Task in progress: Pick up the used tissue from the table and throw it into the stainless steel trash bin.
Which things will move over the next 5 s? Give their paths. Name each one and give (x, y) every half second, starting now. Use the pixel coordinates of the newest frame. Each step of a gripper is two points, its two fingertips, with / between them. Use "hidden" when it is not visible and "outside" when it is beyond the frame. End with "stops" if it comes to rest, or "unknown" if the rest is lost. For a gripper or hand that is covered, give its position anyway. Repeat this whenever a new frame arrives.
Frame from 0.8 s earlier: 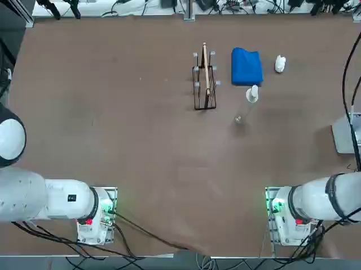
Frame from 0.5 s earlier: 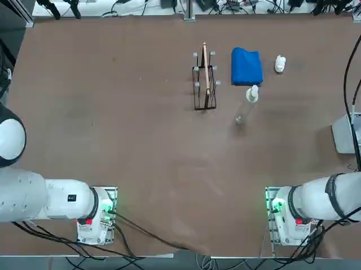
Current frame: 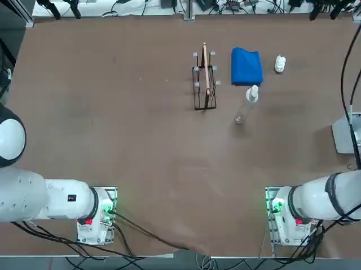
crumpled white tissue: (280, 64) (280, 64) (280, 64) (280, 64) (280, 64) (280, 64) (280, 64) (284, 64) (304, 60) (333, 70) hidden
right gripper: (311, 20)/(333, 19) (299, 33)/(318, 31) (289, 47)/(305, 44) (281, 59)/(296, 56) (278, 63)/(291, 61) (276, 66)/(288, 62) (275, 68)/(286, 64) (279, 67)/(287, 64) (301, 63)/(309, 59) (331, 73)/(339, 68) outside

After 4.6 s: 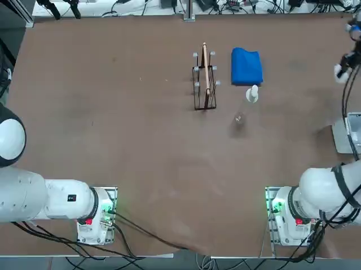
right gripper: (338, 77)/(346, 71) outside outside outside outside outside outside (317, 21)/(335, 15) (301, 16)/(321, 12) (296, 14)/(316, 12) (293, 14)/(313, 12)

